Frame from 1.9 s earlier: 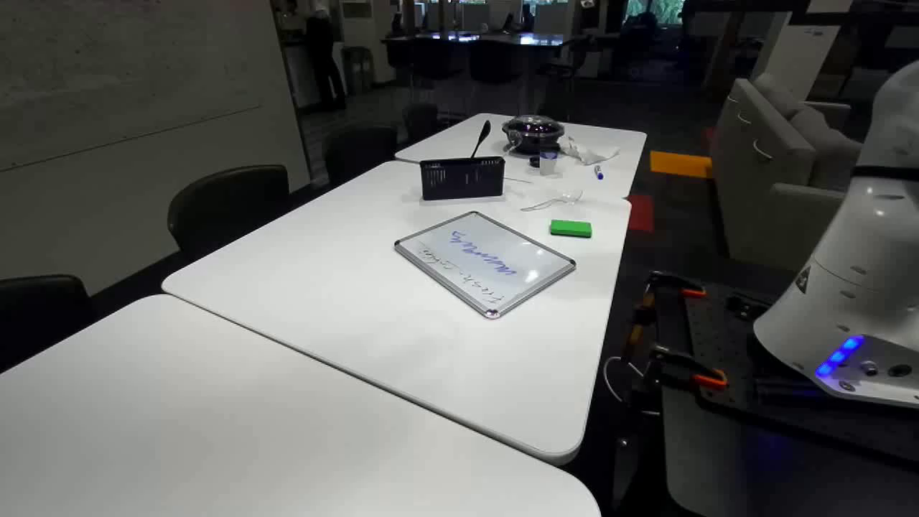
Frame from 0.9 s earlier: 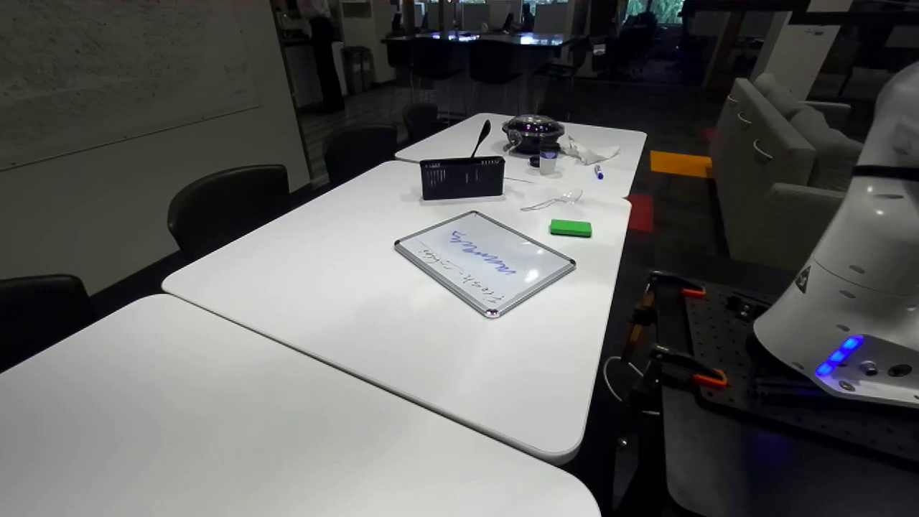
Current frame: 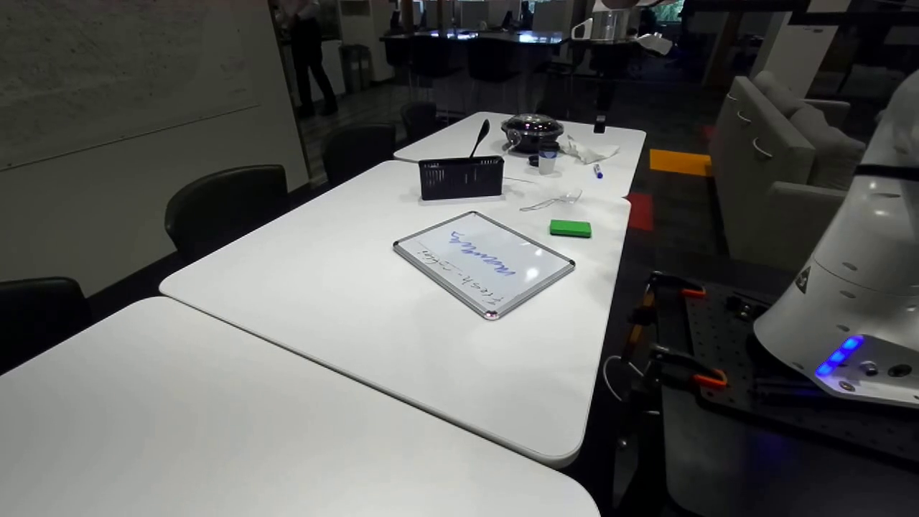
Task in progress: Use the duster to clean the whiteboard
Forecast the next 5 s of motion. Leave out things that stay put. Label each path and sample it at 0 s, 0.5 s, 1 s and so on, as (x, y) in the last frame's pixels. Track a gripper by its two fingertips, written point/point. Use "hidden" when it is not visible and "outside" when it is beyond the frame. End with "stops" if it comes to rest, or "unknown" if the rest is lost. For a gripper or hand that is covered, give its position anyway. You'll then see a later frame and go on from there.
green duster: (570, 228) (570, 228) (570, 228) (570, 228) (570, 228) (570, 228) (570, 228) (570, 228) (566, 226) (540, 207) (511, 187)
gripper: (599, 123)/(599, 132) (584, 133)/(583, 147) (579, 175)/(578, 191) (582, 194)/(587, 211) (576, 204)/(584, 221) (569, 207)/(576, 224) (567, 211)/(573, 228) (567, 218)/(573, 234) (566, 222)/(569, 232) (534, 183)/(540, 195) (500, 179)/(511, 190)

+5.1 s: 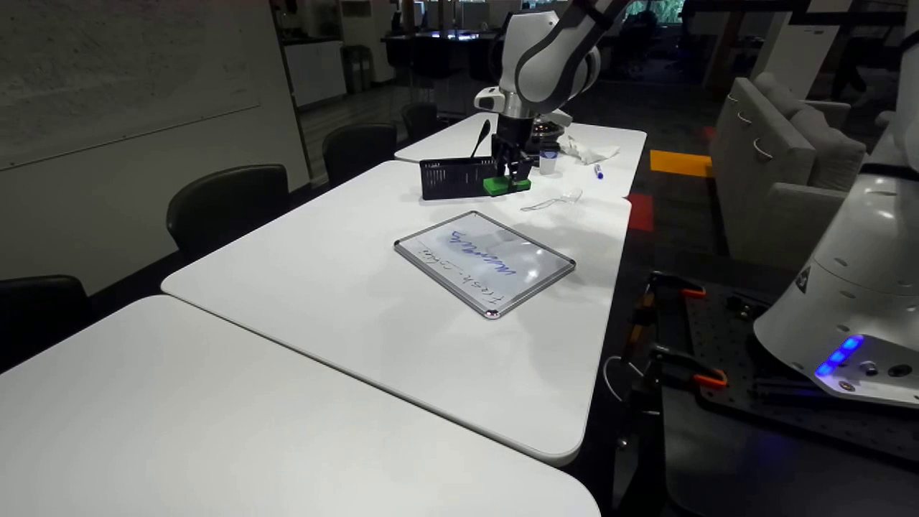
green duster: (507, 184) (485, 198) (464, 212) (450, 217) (452, 222) (452, 230) (453, 233) (457, 237) (458, 241) (466, 248) (485, 256)
gripper: (500, 180)/(511, 191) (490, 186)/(504, 197) (457, 209)/(472, 219) (442, 212)/(457, 223) (444, 216)/(458, 227) (445, 226)/(458, 237) (448, 230)/(461, 238) (449, 233)/(463, 241) (450, 237)/(464, 244) (457, 244)/(473, 252) (476, 253)/(492, 261)

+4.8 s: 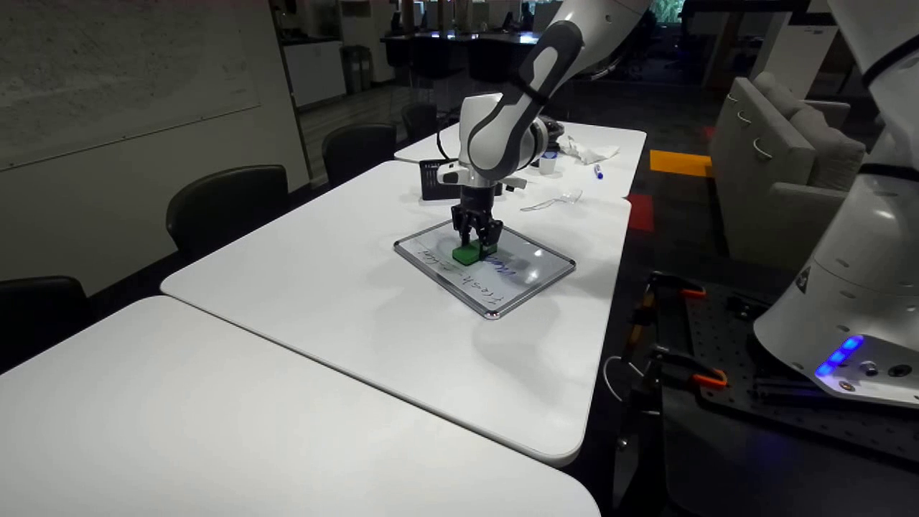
green duster: (474, 251) (501, 263) (503, 253) (504, 241) (506, 216) (513, 160) (533, 185) (547, 217) (549, 219) stops
gripper: (466, 248)/(482, 256) (492, 260)/(510, 267) (513, 271)/(533, 277) (513, 264)/(534, 273) (487, 206)/(504, 223) (508, 149)/(516, 168) (528, 179)/(534, 195) (546, 210)/(549, 224) (552, 208)/(554, 225) (537, 204)/(542, 226) (532, 174)/(540, 198)

